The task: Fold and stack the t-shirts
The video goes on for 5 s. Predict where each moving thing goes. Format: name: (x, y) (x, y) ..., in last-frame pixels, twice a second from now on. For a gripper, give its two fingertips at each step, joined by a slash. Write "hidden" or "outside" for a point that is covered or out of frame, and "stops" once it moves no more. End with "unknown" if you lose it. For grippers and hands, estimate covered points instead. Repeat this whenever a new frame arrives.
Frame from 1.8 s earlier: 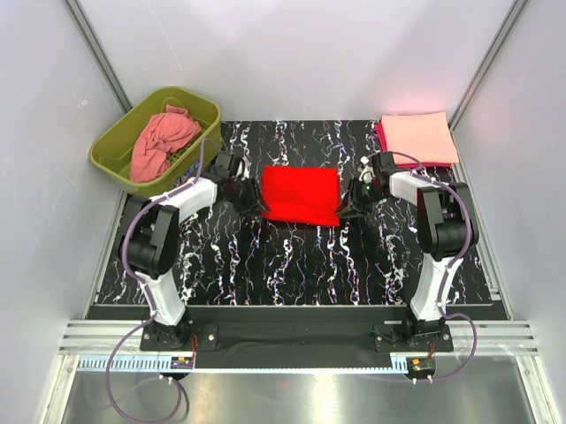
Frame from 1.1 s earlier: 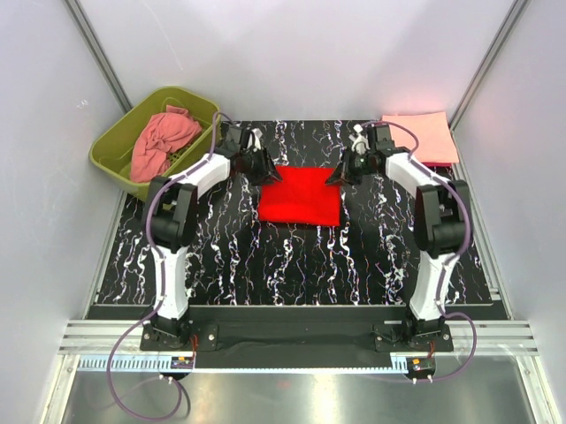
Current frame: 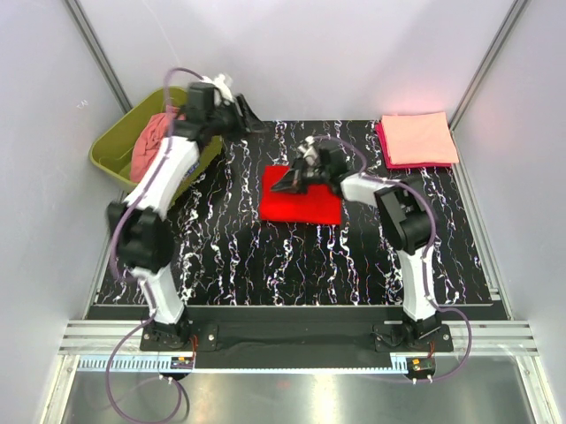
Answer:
folded red t-shirt: (301, 195) (301, 195) (301, 195) (302, 195) (302, 194) (302, 194) (302, 193) (302, 193) (302, 193) (305, 191) (321, 182)
left gripper: (267, 129)/(255, 135) (265, 155)/(254, 160) (264, 181)/(253, 185) (273, 208)/(265, 211) (279, 207)/(270, 210) (276, 207)/(268, 210) (275, 208)/(267, 211) (275, 208)/(267, 211) (275, 207)/(267, 211) (272, 203)/(262, 207) (267, 196)/(257, 200)
right gripper: (270, 189)/(285, 192) (280, 181)/(294, 185) (290, 174)/(303, 178) (323, 171)/(334, 177) (332, 170)/(343, 180) (329, 168)/(343, 179) (325, 168)/(342, 178) (324, 171)/(342, 180) (329, 177)/(341, 182) (335, 176)/(343, 178) (348, 163)/(354, 164)

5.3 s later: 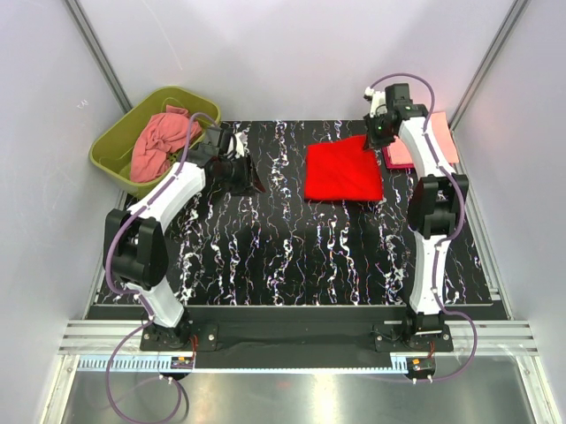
folded red t-shirt: (343, 170) (385, 154) (406, 138) (410, 132) (415, 132) (414, 136) stops
left gripper: (264, 191)/(255, 194) (267, 197)/(256, 200) (268, 198)/(257, 201) (269, 197)/(257, 201) (270, 198)/(257, 201) (270, 199)/(257, 202) (270, 195)/(258, 199) (271, 192)/(259, 196) (271, 192)/(259, 195) (265, 167)/(253, 172) (251, 153)/(226, 170)
right gripper: (364, 148)/(370, 148) (401, 131)/(406, 132) (421, 118)/(426, 118) (429, 113)/(435, 113) (438, 115)/(443, 117) (432, 122)/(442, 125) (422, 117)/(432, 123) (394, 129)/(405, 135) (386, 148)/(399, 153) (388, 146)/(402, 152) (386, 149)/(408, 165)

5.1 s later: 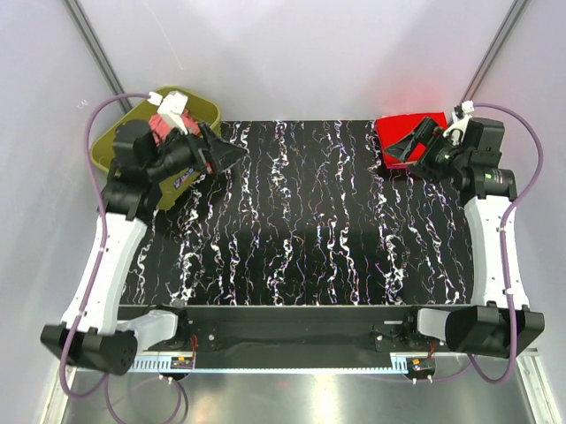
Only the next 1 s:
left gripper: (248, 151)/(219, 172) (245, 164)/(217, 185) (243, 171)/(216, 193)
right gripper: (385, 151)/(409, 169) (389, 161)/(415, 177) (392, 168)/(419, 183)

